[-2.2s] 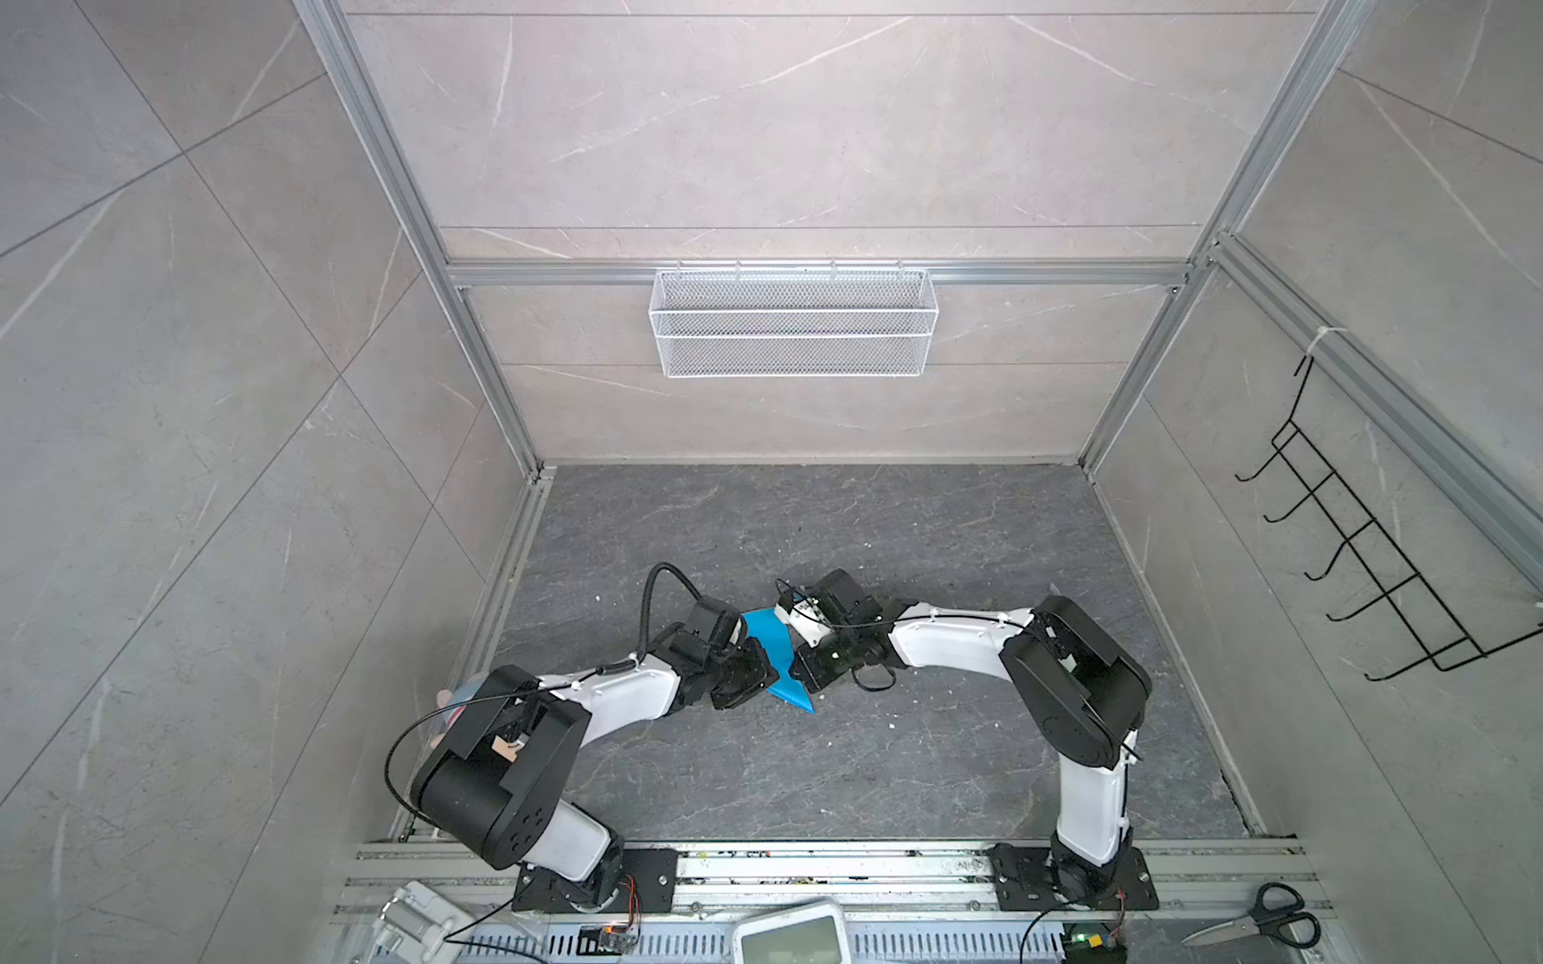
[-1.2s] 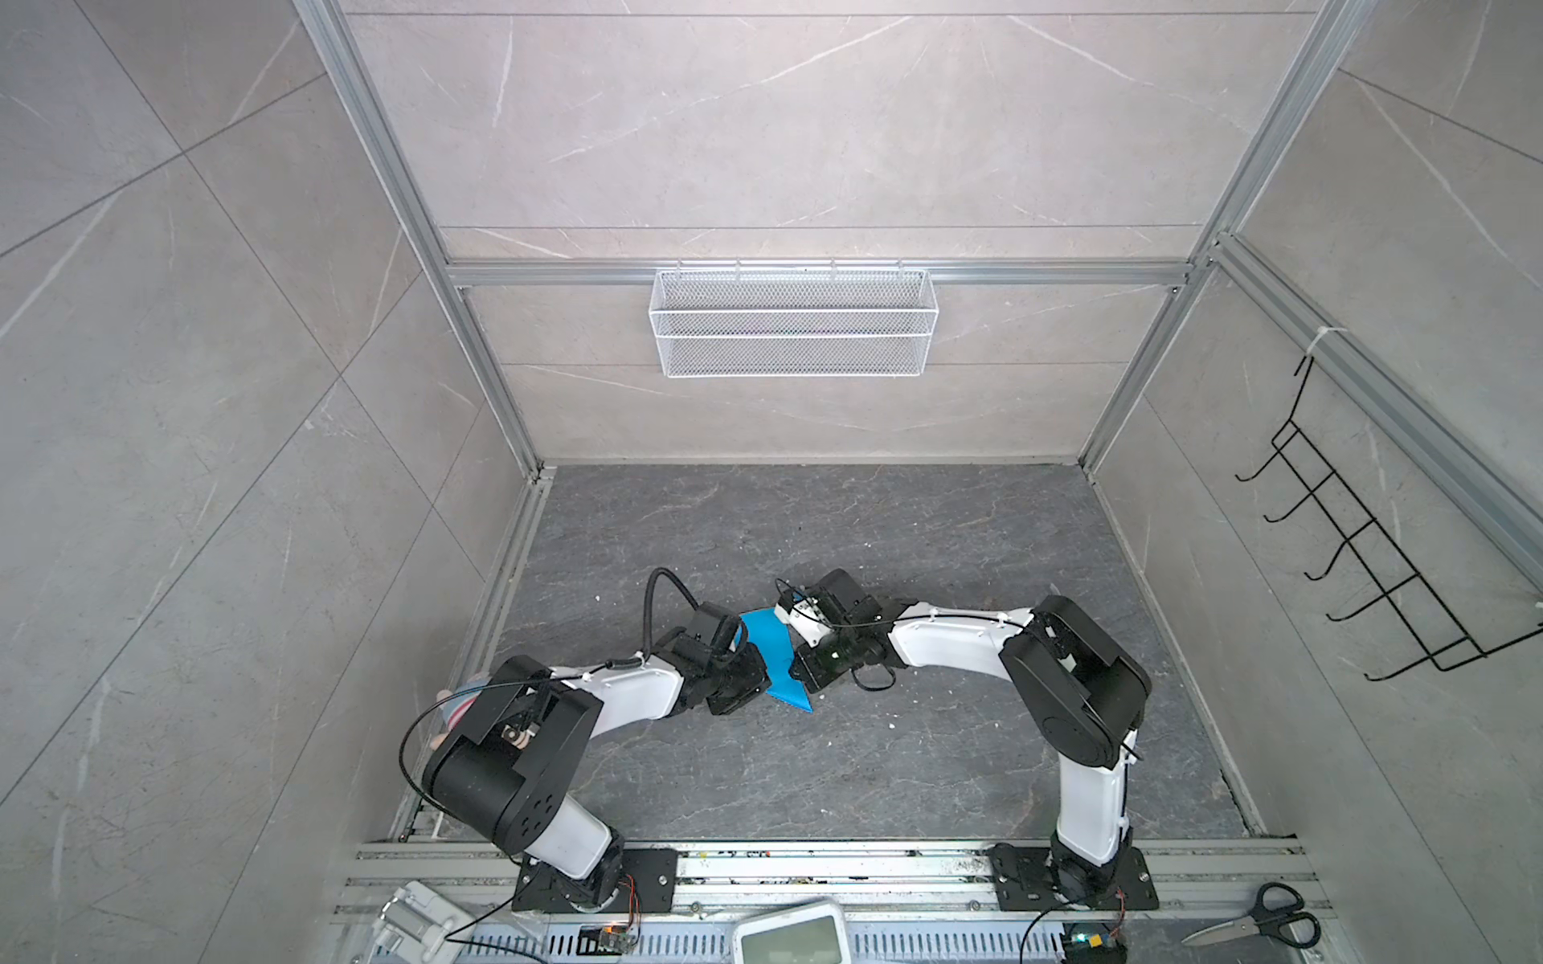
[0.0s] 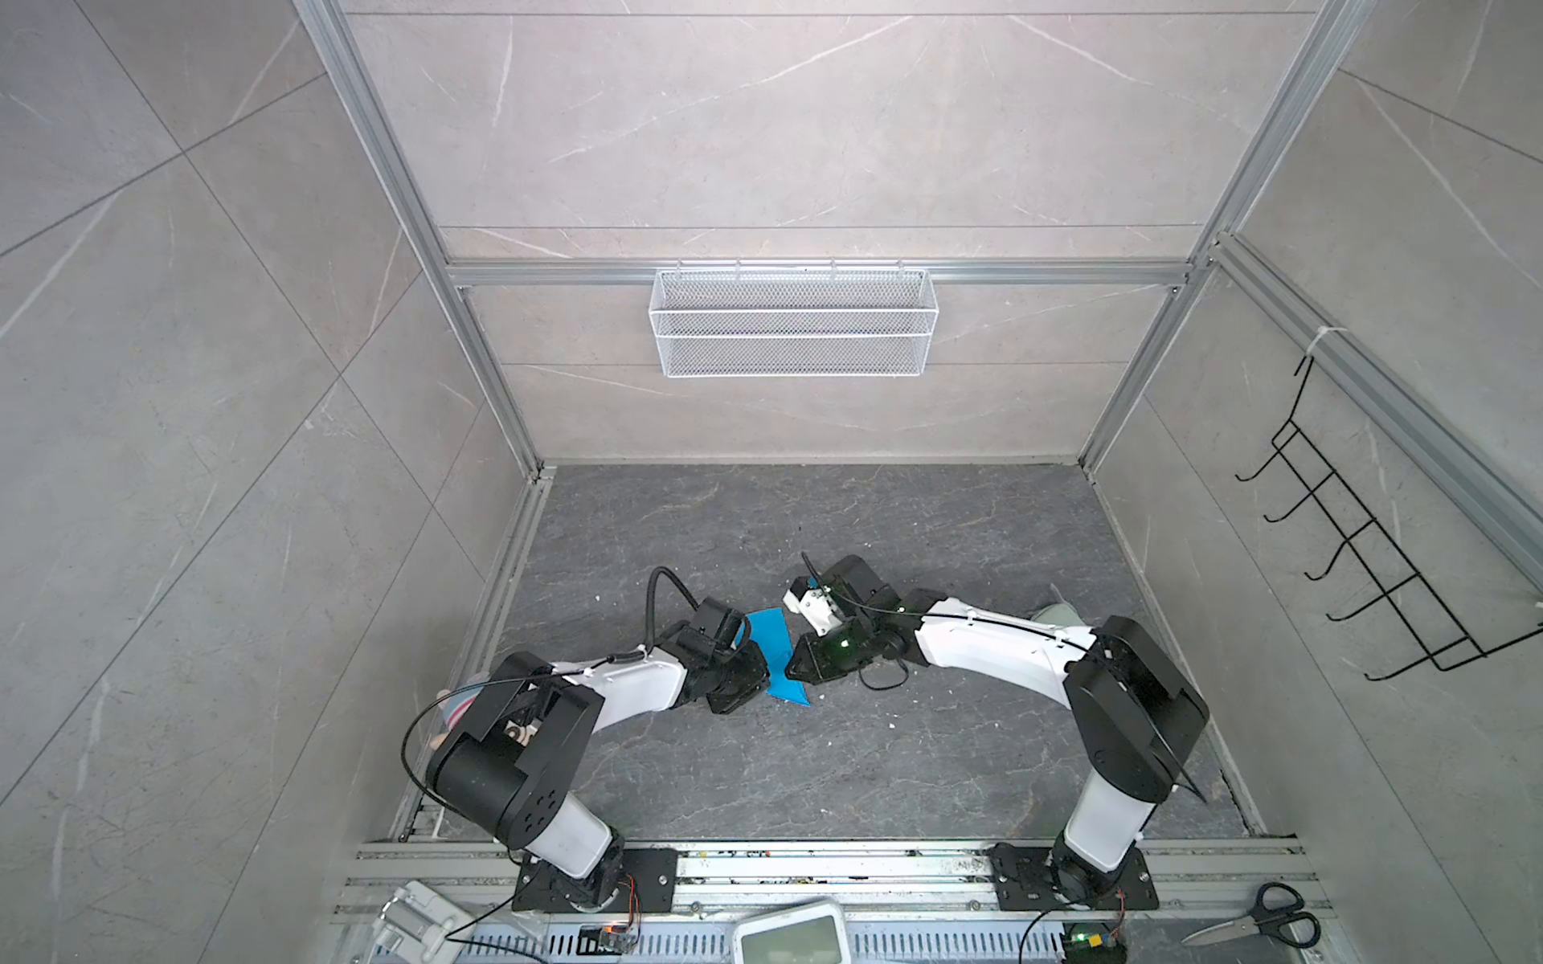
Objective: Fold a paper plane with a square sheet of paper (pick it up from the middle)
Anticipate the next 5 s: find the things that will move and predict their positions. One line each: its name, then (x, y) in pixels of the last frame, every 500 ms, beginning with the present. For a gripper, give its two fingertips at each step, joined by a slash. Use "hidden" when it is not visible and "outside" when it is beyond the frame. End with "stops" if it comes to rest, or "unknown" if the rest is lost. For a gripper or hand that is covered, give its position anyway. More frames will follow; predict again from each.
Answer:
right gripper: (786, 668)/(793, 675) (784, 683)/(791, 690) (786, 692)/(793, 699) (783, 689)/(789, 696) (783, 689)/(788, 696) (788, 693)/(792, 701) stops

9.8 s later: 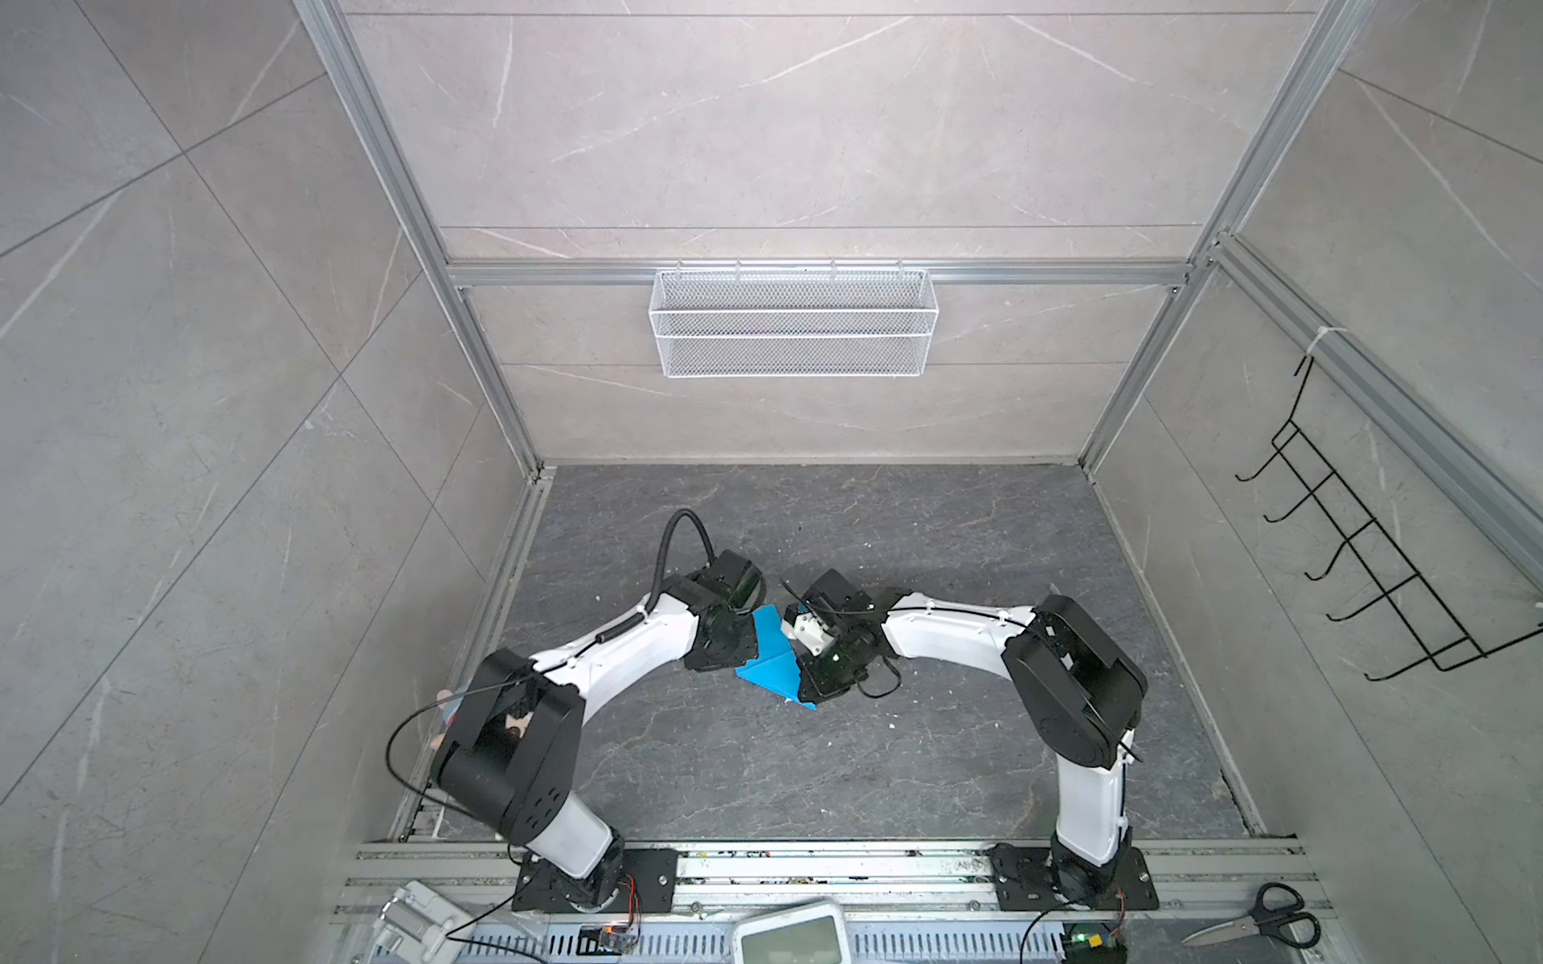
right gripper: (798, 696)/(803, 701) (796, 687)/(801, 694) (790, 682)/(795, 689) (785, 680)/(790, 687) (792, 684)/(797, 690) (808, 690)/(813, 696) (811, 679)/(815, 686) (796, 658)/(801, 666) (788, 645)/(792, 652) stops

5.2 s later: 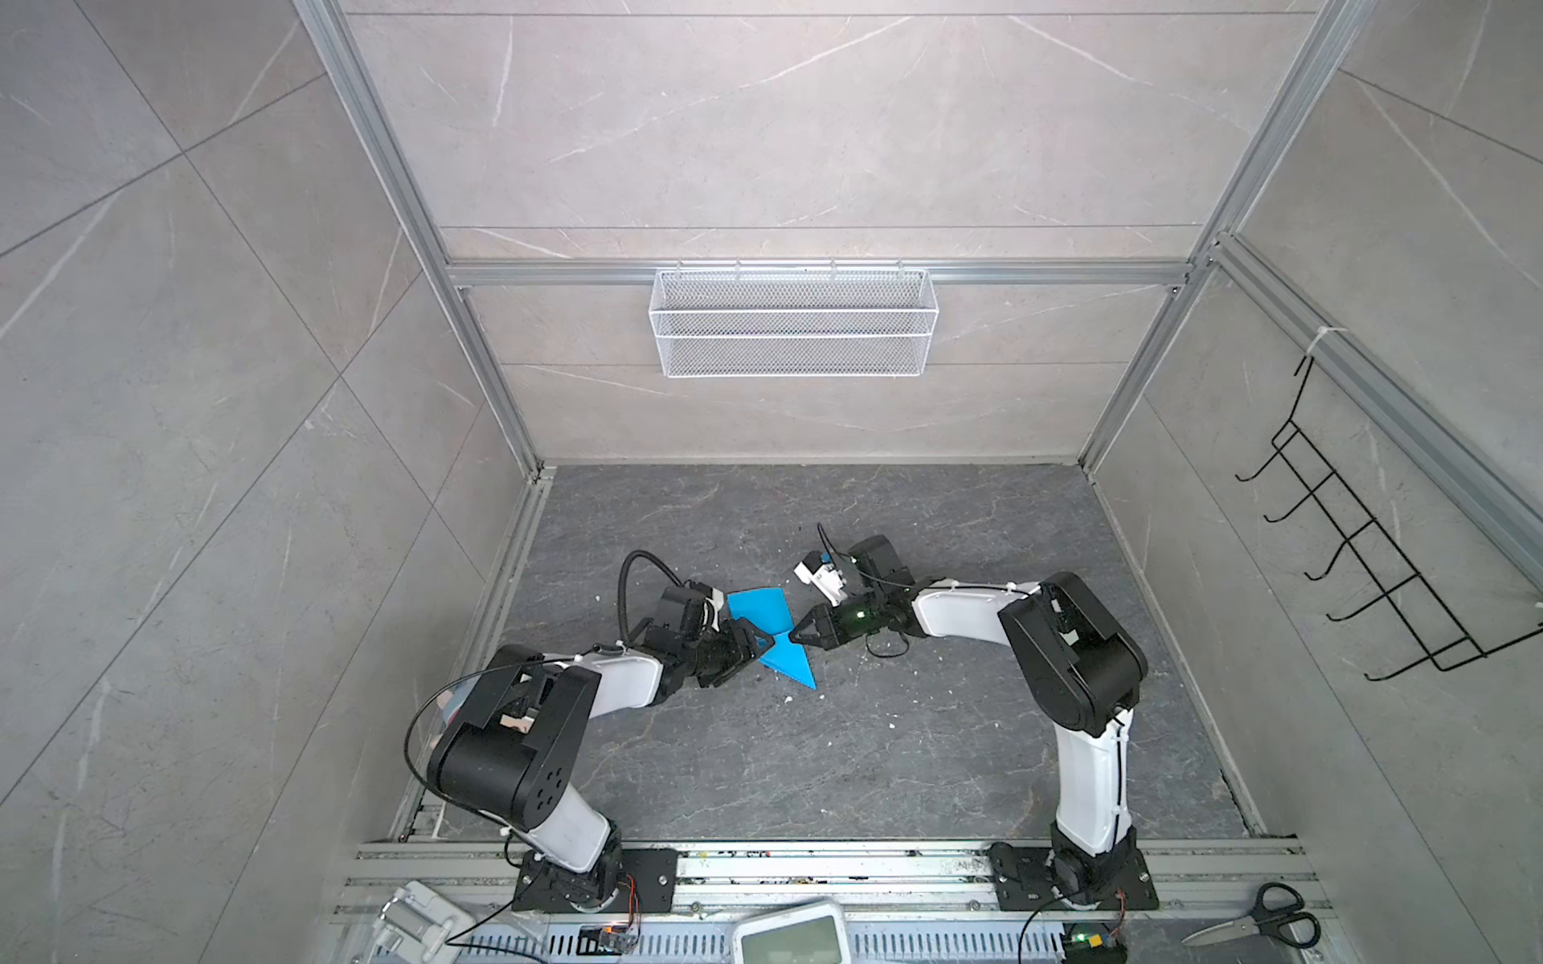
right gripper: (788, 634)/(793, 641) (790, 637)/(795, 643) (791, 640)/(796, 646) (799, 640)/(804, 645) (817, 626)/(824, 635) (802, 634)/(810, 643) (788, 642)/(795, 650) (777, 648)/(784, 656) stops

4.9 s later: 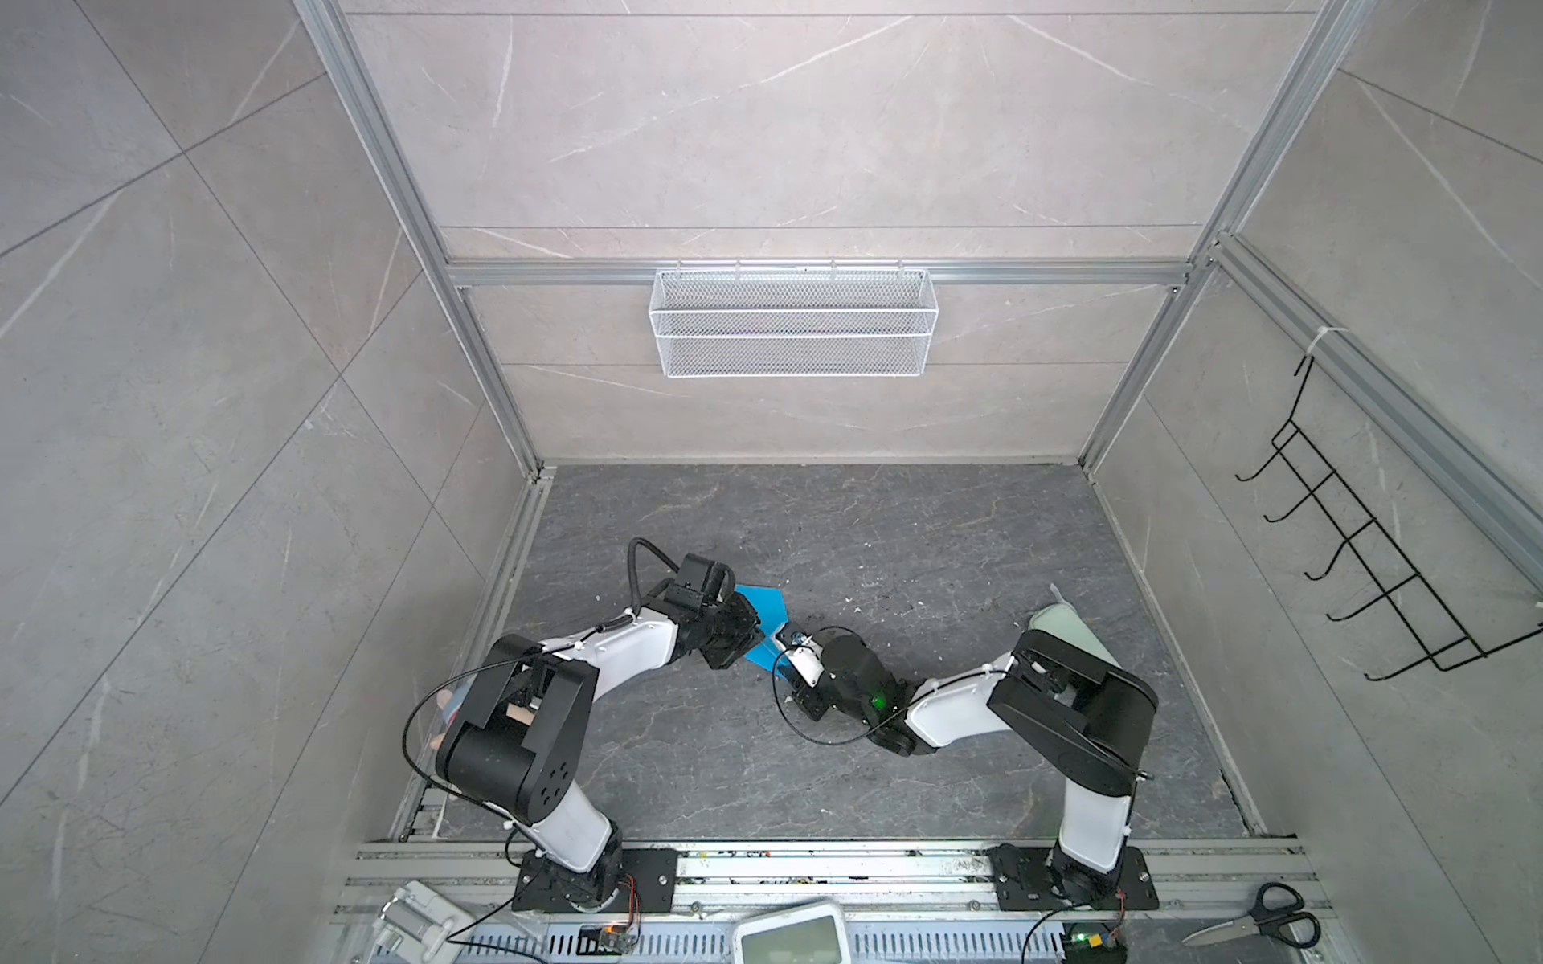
left gripper: (759, 631)/(759, 639) (748, 621)/(744, 633) (736, 610)/(729, 627) (729, 635)/(725, 648) (748, 650)/(748, 658) stops

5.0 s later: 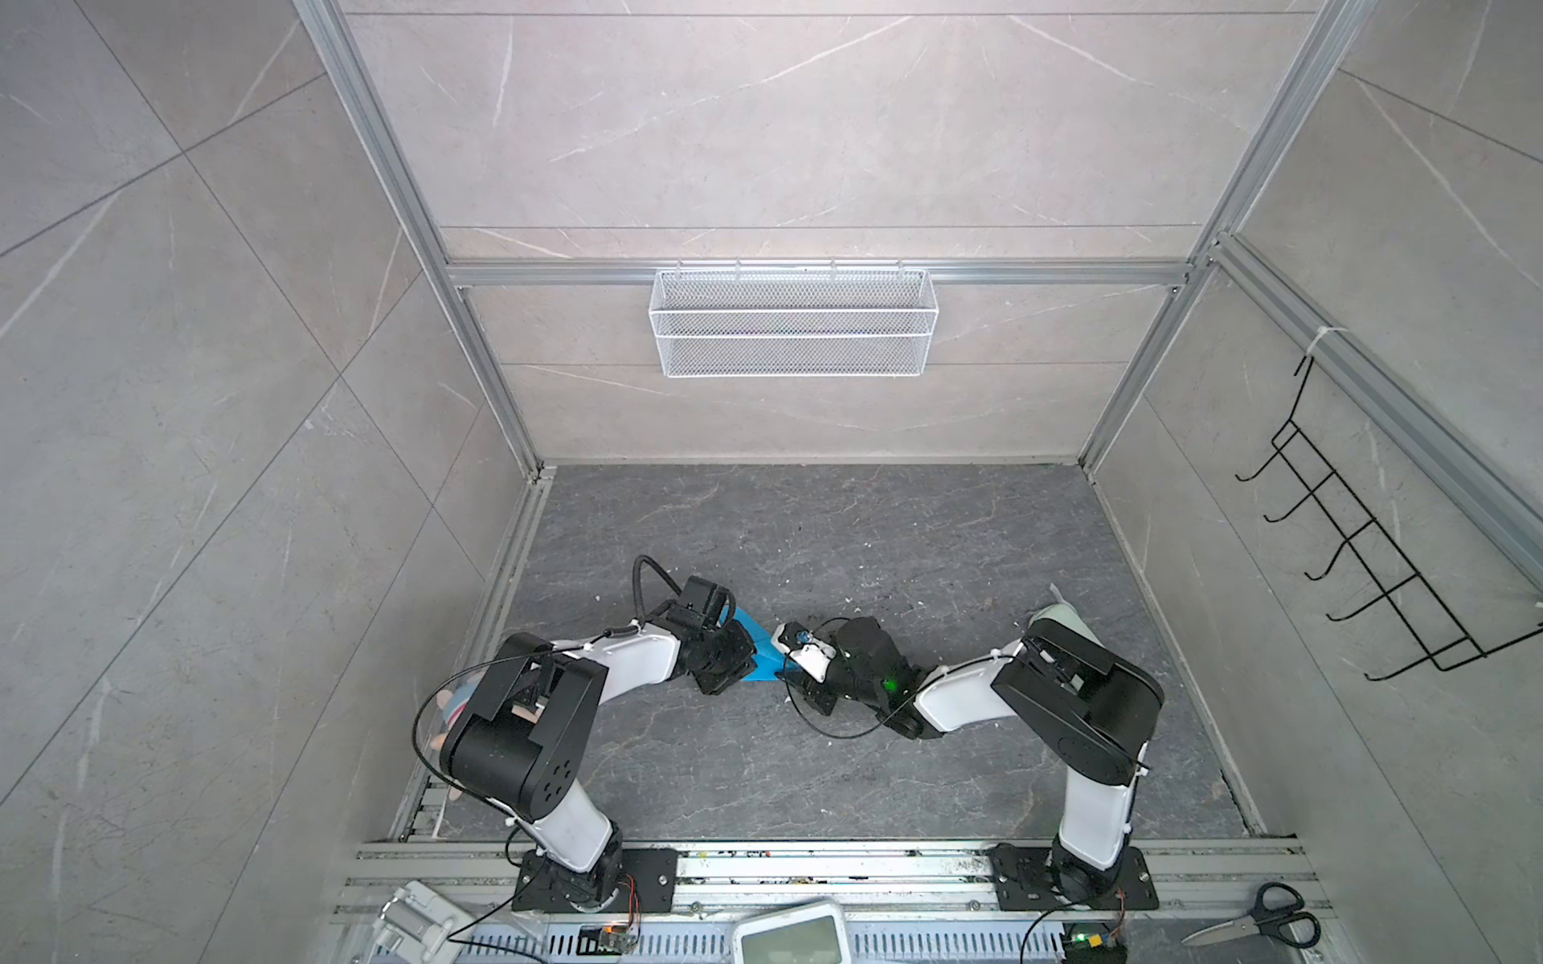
blue folded paper: (757, 651) (755, 653) (743, 675) (737, 679) (735, 680) (735, 677) (769, 657) stops
left gripper: (755, 658)/(755, 665) (755, 660)/(755, 668) (740, 656)/(738, 665) (729, 676)/(728, 684) (728, 680)/(728, 687) (730, 672)/(728, 680) (751, 650)/(748, 659) (759, 663)/(759, 670) stops
right gripper: (776, 670)/(781, 677) (779, 663)/(784, 670) (764, 672)/(771, 680) (753, 678)/(758, 685) (745, 677)/(750, 684) (752, 682)/(757, 689) (788, 666)/(793, 673) (784, 669)/(789, 676) stops

